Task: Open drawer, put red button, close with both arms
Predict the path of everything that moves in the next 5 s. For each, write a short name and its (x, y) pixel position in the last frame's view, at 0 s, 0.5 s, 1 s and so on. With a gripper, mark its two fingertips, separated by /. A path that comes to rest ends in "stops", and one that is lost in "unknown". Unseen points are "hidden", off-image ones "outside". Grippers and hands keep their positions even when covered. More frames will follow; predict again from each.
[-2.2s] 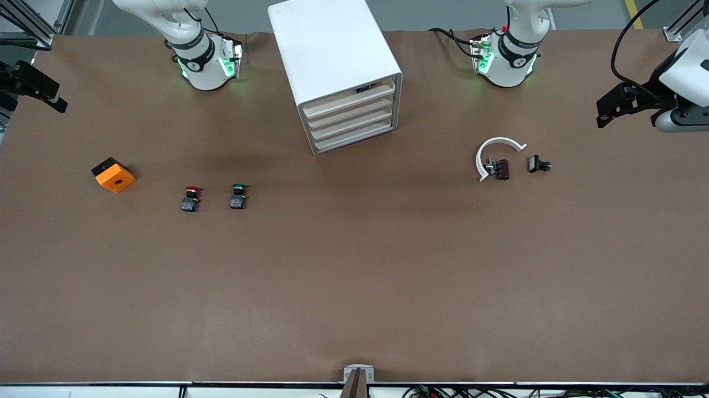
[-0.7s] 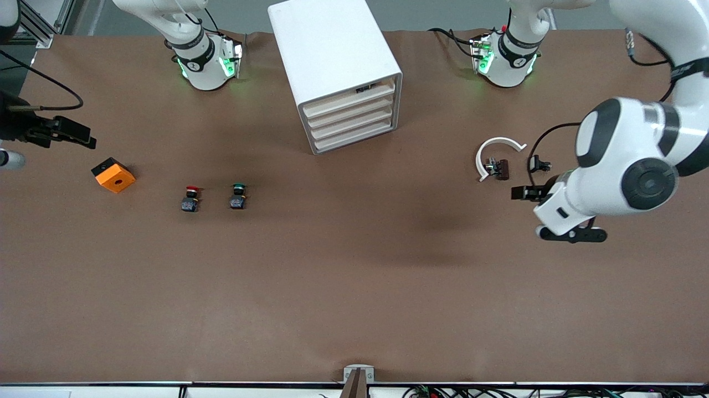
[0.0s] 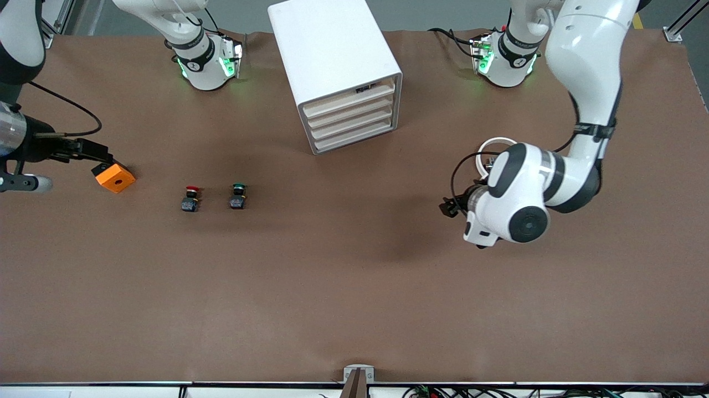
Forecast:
red push button: (191, 199) (191, 199) (191, 199) (191, 199) (191, 199) (191, 199) (191, 199) (186, 197) (181, 195) (177, 191) (181, 176)
robot's left gripper: (445, 200)/(473, 183) (415, 193)/(432, 168) (389, 176)/(395, 148) (369, 158)/(373, 131) (364, 141)/(365, 116) (356, 133)/(355, 110) (351, 125)/(349, 106) (352, 123)/(350, 106) (357, 128)/(354, 108) (359, 141)/(357, 119) (360, 130)/(359, 110)
robot's right gripper: (72, 159)/(111, 160) (111, 174)/(144, 177) (146, 181)/(176, 185) (160, 192)/(188, 197) (171, 200)/(198, 205) (174, 200)/(200, 205) (175, 200)/(201, 205) (182, 204)/(193, 207) (182, 203)/(193, 205) (165, 198)/(177, 201) (164, 180)/(178, 186)

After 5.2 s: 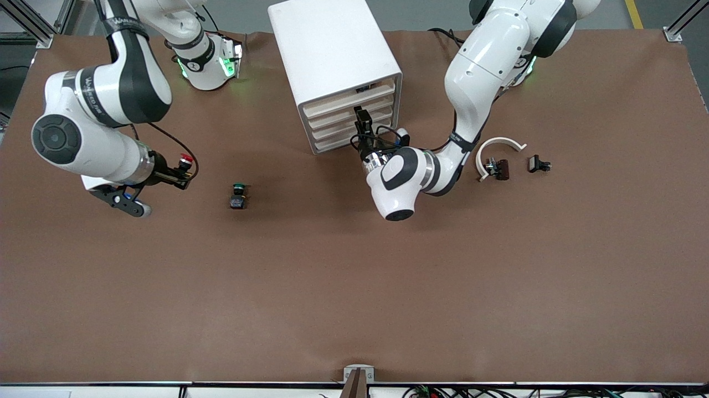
red push button: (183, 169) (206, 162) (231, 155) (257, 147) (284, 139) (319, 135) (354, 130) (380, 128) (382, 133) stops
white cabinet drawer: (342, 88) (344, 93) (347, 102) (352, 118) (357, 130) stops
robot's left gripper: (357, 121)/(356, 107) (356, 112)/(356, 109) (366, 131)/(366, 128) (370, 143)/(370, 140) (372, 166)/(371, 155) (400, 205)/(403, 174) (459, 223)/(465, 187) (485, 221)/(504, 189) (501, 213)/(536, 196) (500, 215)/(539, 208) (472, 218)/(509, 218)
robot's right gripper: (173, 174)/(186, 181) (198, 165)/(211, 174) (211, 154)/(223, 165) (239, 152)/(249, 164) (272, 139)/(282, 152) (317, 130)/(324, 143) (349, 123)/(354, 136) (369, 125)/(373, 138) (373, 132)/(376, 144) (373, 131)/(377, 146) (361, 122)/(375, 149)

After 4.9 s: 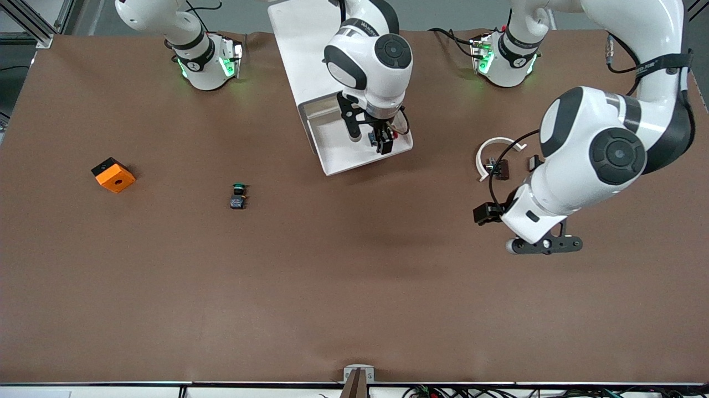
white cabinet drawer: (357, 130) (357, 130) (356, 128) (355, 125) (350, 112) (342, 88) stops
robot's left gripper: (480, 222)/(518, 220) (448, 209)/(486, 212) (404, 206)/(437, 208) (371, 176)/(400, 173) (364, 145)/(393, 140) (353, 122)/(381, 116) (350, 120)/(378, 113) (378, 168)/(406, 158) (433, 209)/(466, 198) (478, 232)/(516, 224) (525, 219)/(569, 213)
robot's right gripper: (368, 123)/(379, 150) (337, 125)/(361, 148) (249, 146)/(284, 162) (143, 175)/(184, 179) (72, 179)/(114, 177) (56, 173)/(99, 172) (41, 172)/(85, 173) (25, 147)/(70, 147) (11, 132)/(56, 134) (2, 128)/(51, 126) (1, 124)/(50, 124)

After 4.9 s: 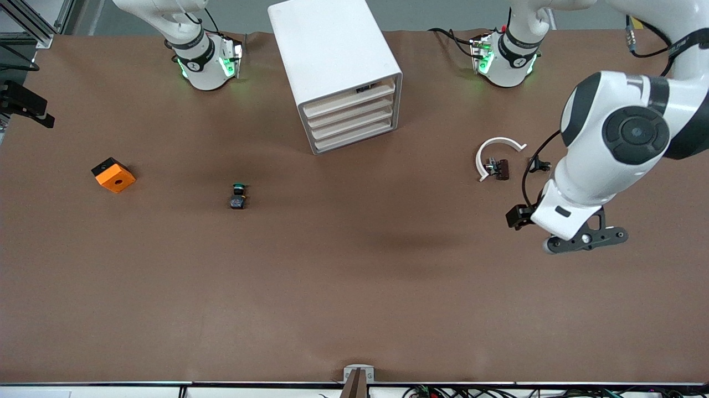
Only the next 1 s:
robot's left gripper: (517, 226)/(559, 219) (564, 191)/(609, 188) (581, 131)/(627, 129)

